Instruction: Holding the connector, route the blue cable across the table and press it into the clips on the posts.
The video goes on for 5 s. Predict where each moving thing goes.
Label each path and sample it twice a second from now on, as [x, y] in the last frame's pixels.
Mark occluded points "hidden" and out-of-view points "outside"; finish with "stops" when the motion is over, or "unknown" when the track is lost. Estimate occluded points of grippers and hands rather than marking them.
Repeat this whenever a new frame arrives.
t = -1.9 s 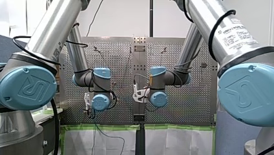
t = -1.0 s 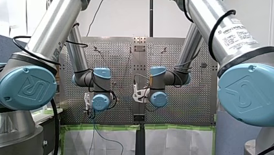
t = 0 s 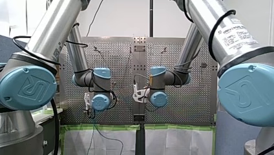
robot's right gripper: [146, 92] [146, 92] [146, 92] [146, 92] [146, 92] [146, 92] [146, 92] [146, 92] [144, 94] [141, 106] [141, 108]

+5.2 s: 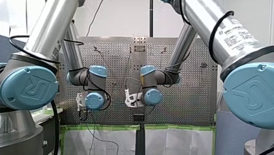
blue cable with connector: [102, 128] [100, 118] [99, 110] [96, 104] [94, 98] [93, 93] [92, 88] stops
robot's left gripper: [105, 96] [103, 84] [97, 74] [94, 66] [92, 65] [88, 56] [87, 47] [86, 44] [86, 45] [86, 47] [86, 48]
robot's right gripper: [138, 101] [131, 81] [127, 68] [123, 64] [117, 57] [116, 47] [114, 40] [114, 40] [114, 45] [116, 44] [118, 42]

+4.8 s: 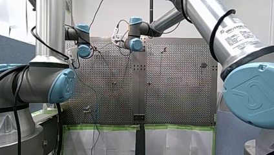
robot's left gripper: [86, 48] [87, 50] [87, 54] [86, 53] [79, 55] [73, 57] [77, 57] [83, 54] [93, 48] [101, 45] [103, 48]
robot's right gripper: [118, 43] [118, 41] [119, 43] [122, 47] [122, 46] [120, 46] [118, 46] [118, 47] [120, 49] stops

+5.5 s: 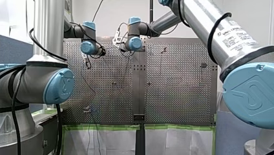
blue cable with connector: [93, 89] [94, 89] [96, 91] [98, 94] [98, 96] [98, 98] [100, 98] [100, 97] stops
robot's left gripper: [104, 50] [104, 52] [101, 58] [101, 71] [103, 75] [106, 82] [107, 83] [107, 84] [106, 81] [106, 81] [106, 84]
robot's right gripper: [121, 48] [121, 49] [121, 54] [122, 65] [124, 75] [125, 83] [126, 81] [127, 82] [131, 85] [134, 84] [135, 84]

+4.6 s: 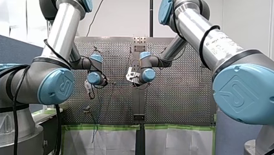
blue cable with connector: [100, 95] [101, 95] [101, 95] [102, 94] [102, 94] [102, 94] [102, 95] [102, 95] [101, 94] [101, 92] [101, 87]
robot's left gripper: [106, 81] [106, 84] [106, 85] [111, 79] [117, 80] [121, 83] [122, 86] [125, 88] [123, 87] [122, 82] [122, 73]
robot's right gripper: [134, 84] [136, 84] [137, 84] [137, 84] [138, 84] [138, 84] [138, 84] [138, 84] [138, 84] [138, 78] [141, 69]

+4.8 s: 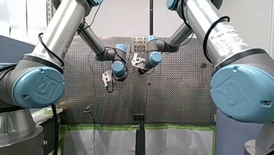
blue cable with connector: [101, 89] [101, 83] [108, 77] [109, 76] stops
robot's left gripper: [122, 77] [122, 67] [122, 55] [121, 41] [124, 46] [124, 49] [123, 50] [123, 54] [122, 55] [122, 53] [125, 51]
robot's right gripper: [139, 72] [142, 65] [144, 53] [145, 37] [146, 44] [146, 48] [148, 48] [151, 51] stops

